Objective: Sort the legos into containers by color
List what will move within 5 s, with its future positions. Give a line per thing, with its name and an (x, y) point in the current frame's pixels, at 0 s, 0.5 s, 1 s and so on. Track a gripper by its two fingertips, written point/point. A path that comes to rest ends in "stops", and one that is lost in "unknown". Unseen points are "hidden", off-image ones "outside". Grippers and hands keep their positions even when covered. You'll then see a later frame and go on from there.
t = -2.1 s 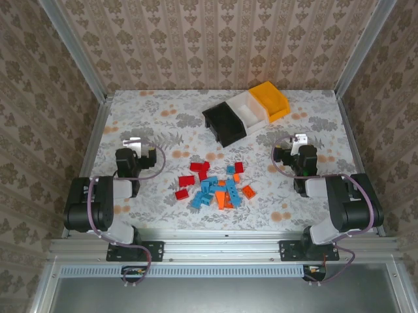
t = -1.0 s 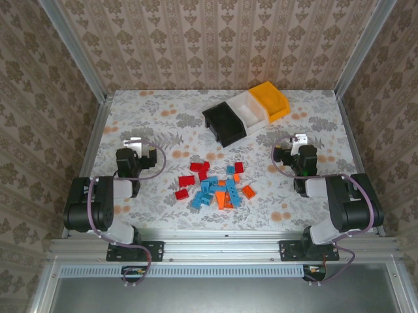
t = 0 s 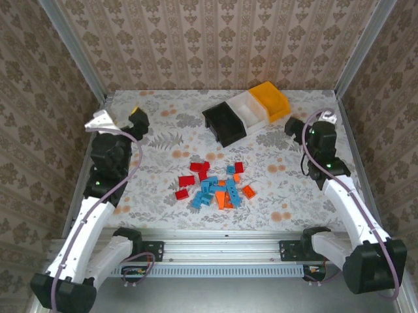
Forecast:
black bin: (224, 124) (224, 124) (224, 124) (226, 123) (225, 124) (219, 126) (204, 129) (195, 131) stops
white bin: (248, 113) (248, 113) (248, 113) (249, 112) (248, 113) (244, 117) (233, 128) (223, 130) stops
yellow bin: (270, 102) (270, 102) (270, 102) (272, 101) (271, 102) (268, 109) (261, 127) (252, 128) stops
robot's left gripper: (115, 118)/(137, 108) (183, 129)/(200, 121) (202, 133)/(214, 127) (205, 131)/(218, 126) (209, 129)/(221, 125) (203, 129)/(208, 129) (188, 130)/(190, 130) (174, 132)/(187, 134) (154, 137)/(178, 133) (157, 180)/(176, 174) (158, 181)/(177, 175)
robot's right gripper: (293, 120)/(314, 129) (285, 144)/(303, 153) (283, 150)/(301, 158) (283, 149)/(300, 157) (283, 150)/(299, 158) (283, 150)/(299, 158) (278, 151)/(294, 158) (248, 162)/(265, 164) (223, 175)/(240, 172) (225, 190)/(240, 184) (228, 191)/(238, 187)

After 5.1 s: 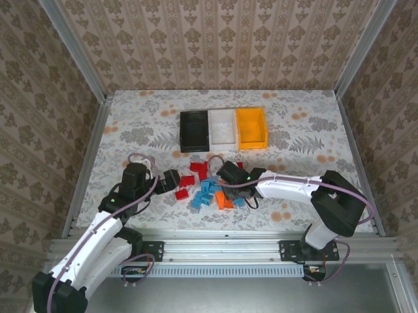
long blue lego plate: (235, 194) (238, 184) (244, 151) (248, 131) stops
blue lego brick: (205, 187) (205, 187) (205, 187) (205, 187) (205, 187) hidden hidden hidden hidden hidden (247, 122)
robot's left gripper: (158, 181)/(177, 175) (161, 179)/(179, 173) (182, 174)/(196, 166) (179, 171)/(193, 163) (170, 175)/(186, 167) (161, 193)/(177, 183) (160, 193)/(176, 182) (160, 193)/(176, 183) (159, 194)/(176, 183) (170, 186)/(186, 177) (173, 185)/(189, 177)
robot's right gripper: (228, 191)/(237, 187) (232, 179)/(238, 176) (247, 124)/(254, 123) (243, 123)/(252, 123) (237, 132)/(249, 131) (200, 187)/(216, 180) (199, 184)/(212, 180) (200, 186)/(209, 184) (202, 175)/(209, 172) (244, 120)/(251, 120) (247, 116)/(255, 115)

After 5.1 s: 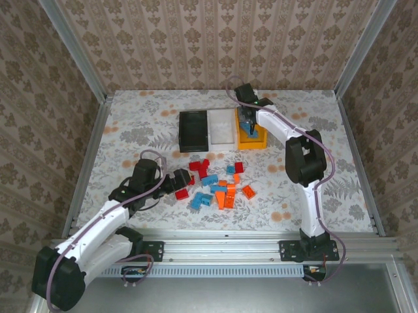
robot's left gripper: (172, 185)/(189, 177) (168, 185)/(186, 177) (158, 195)/(175, 184) (161, 197)/(177, 186) (161, 197)/(177, 186) (161, 197)/(177, 186) (161, 196)/(177, 186) (162, 196)/(178, 186) (174, 184)/(191, 176) stops
robot's right gripper: (245, 116)/(255, 115) (240, 117)/(252, 116) (202, 195)/(215, 188) (201, 201)/(213, 197) (198, 203)/(211, 200) (198, 197)/(209, 195) (201, 196)/(209, 194) (202, 187)/(210, 185) (245, 126)/(253, 127) (248, 116)/(255, 116) (252, 121)/(259, 121)

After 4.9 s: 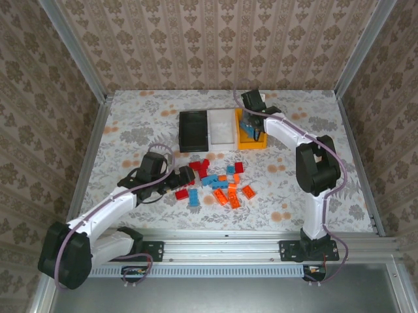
orange lego brick: (248, 192) (248, 192) (248, 192) (248, 192) hidden hidden hidden (220, 138) stops
robot's left gripper: (175, 184)/(193, 176) (175, 181)/(192, 174) (176, 183)/(193, 176) (190, 180)/(208, 177) (188, 181)/(206, 178) (168, 175)/(185, 167) (156, 181)/(170, 168) (158, 182)/(171, 169) (181, 189)/(197, 183) stops
robot's right gripper: (250, 117)/(257, 118) (250, 134)/(258, 134) (244, 135)/(257, 135) (244, 189)/(259, 186) (244, 194)/(255, 191) (233, 159)/(240, 158) (217, 132)/(224, 130) (214, 135)/(225, 132) (224, 193)/(238, 187) (227, 206)/(240, 201) (234, 205)/(241, 202)

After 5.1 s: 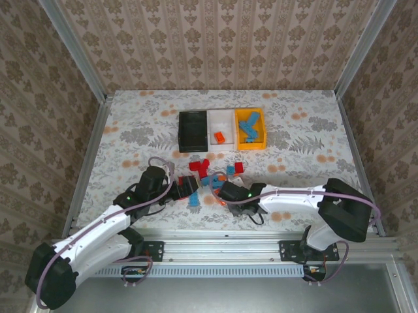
orange lego brick: (221, 197) (221, 197) (221, 197) (221, 197) hidden hidden hidden hidden hidden hidden (220, 127)
robot's left gripper: (180, 190)/(196, 184) (169, 187)/(186, 178) (152, 186)/(165, 172) (155, 190)/(168, 175) (168, 193)/(182, 182) (177, 193)/(192, 185) (174, 193)/(190, 185) (162, 190)/(178, 180) (162, 195)/(180, 187) (174, 180)/(189, 178) (185, 175)/(197, 175)
robot's right gripper: (235, 205)/(242, 202) (240, 174)/(247, 172) (219, 132)/(226, 131) (214, 129)/(225, 126) (219, 173)/(232, 168) (214, 197)/(226, 189) (216, 195)/(222, 191) (221, 150)/(229, 148) (215, 129)/(224, 127) (220, 137)/(233, 134) (234, 152)/(247, 150)

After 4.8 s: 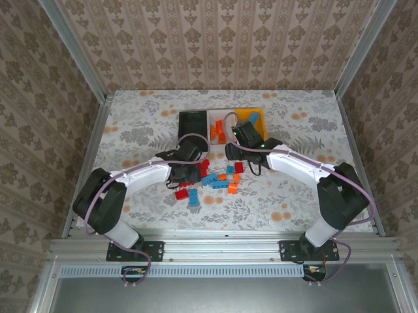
red lego brick: (190, 180) (190, 181) hidden hidden hidden hidden hidden hidden hidden hidden (199, 136)
robot's left gripper: (182, 177)/(195, 176) (186, 177)/(199, 177) (184, 179)/(197, 178) (191, 178)/(202, 178) (190, 179)/(203, 179) (185, 176)/(203, 177) (186, 177)/(202, 178) (190, 181)/(199, 182) (191, 170)/(197, 171) (193, 124)/(199, 124) (189, 128)/(204, 129)
robot's right gripper: (230, 150)/(243, 148) (238, 153)/(251, 151) (239, 154)/(252, 152) (241, 157)/(254, 155) (242, 157)/(255, 155) (242, 157)/(255, 155) (243, 158)/(256, 156) (244, 158)/(256, 156) (247, 160)/(264, 159) (253, 154)/(276, 157) (257, 153)/(280, 156)

